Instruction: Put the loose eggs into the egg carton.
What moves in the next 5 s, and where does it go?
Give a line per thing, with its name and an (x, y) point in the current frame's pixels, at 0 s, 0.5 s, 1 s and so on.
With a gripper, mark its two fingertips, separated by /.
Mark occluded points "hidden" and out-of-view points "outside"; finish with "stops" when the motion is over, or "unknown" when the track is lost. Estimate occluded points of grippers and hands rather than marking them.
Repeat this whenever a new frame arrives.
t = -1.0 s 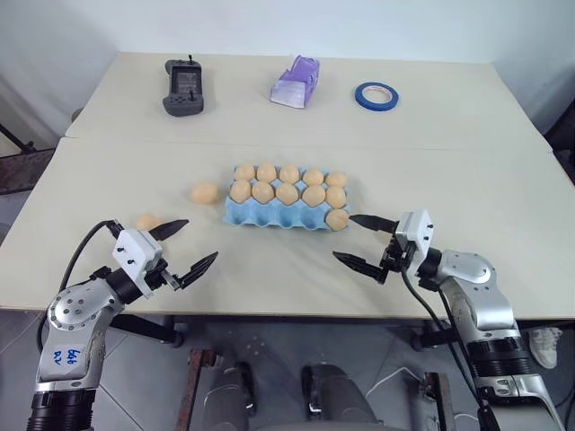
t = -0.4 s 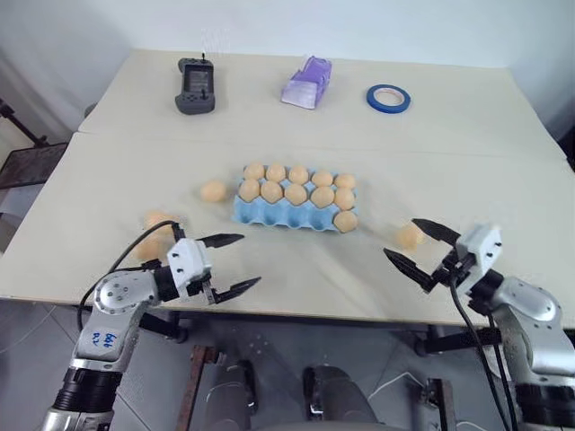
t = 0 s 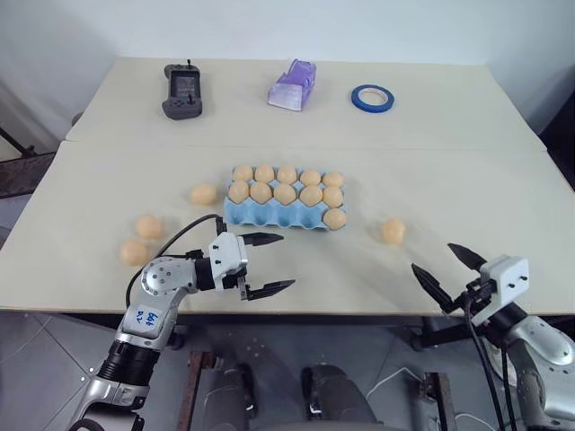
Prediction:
brown egg: (393, 231) (403, 234) (388, 223) (340, 217) (313, 215) (313, 215) (313, 215) (315, 215) stops
brown egg: (135, 252) (144, 247) (136, 251) (135, 252) (135, 252) (134, 253) (134, 253) (160, 242) (231, 213) (289, 203) (292, 213)
left gripper: (284, 237)/(296, 281) (273, 241)/(287, 282) (255, 239)/(273, 278) (238, 238)/(260, 274) (215, 238)/(242, 270) (174, 238)/(208, 259) (132, 238)/(173, 248) (155, 228)/(181, 235) (233, 201)/(248, 213) (282, 192)/(296, 212) (247, 204)/(268, 234)
right gripper: (447, 243)/(411, 263) (408, 217)/(378, 236) (385, 209)/(368, 223) (337, 196)/(317, 219) (312, 191)/(291, 222) (320, 210)/(306, 246) (328, 229)/(321, 270) (330, 230)/(323, 272) (339, 228)/(328, 268) (354, 227)/(336, 264) (356, 224)/(336, 262)

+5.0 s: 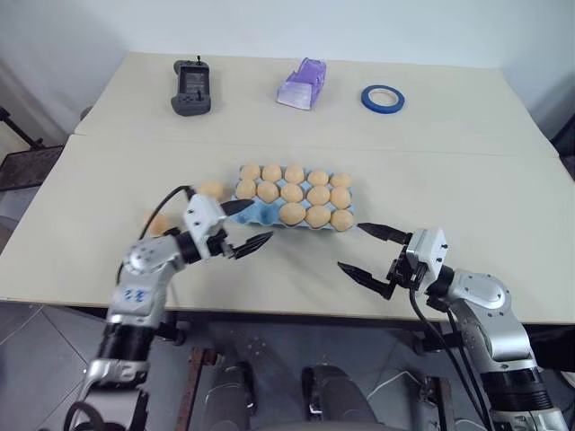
brown egg: (156, 224) (158, 222) (157, 222) (158, 223) (230, 204) (258, 204) (267, 208) (272, 211) stops
brown egg: (211, 192) (213, 192) (212, 191) (212, 191) (214, 191) hidden hidden (214, 191) (214, 191) (211, 189) (226, 192)
left gripper: (254, 201)/(274, 232) (148, 243)/(185, 261) (112, 223)/(157, 235) (147, 214)/(177, 218) (231, 190)/(249, 210) (215, 202)/(239, 221) (164, 221)/(196, 240) (128, 231)/(166, 246) (185, 175)/(216, 187) (207, 176)/(227, 184) (228, 173)/(245, 187)
right gripper: (357, 224)/(337, 262) (343, 223)/(329, 263) (335, 221)/(325, 262) (335, 221)/(323, 261) (339, 222)/(324, 260) (344, 219)/(327, 256) (347, 216)/(329, 252) (348, 211)/(328, 247) (349, 214)/(328, 249) stops

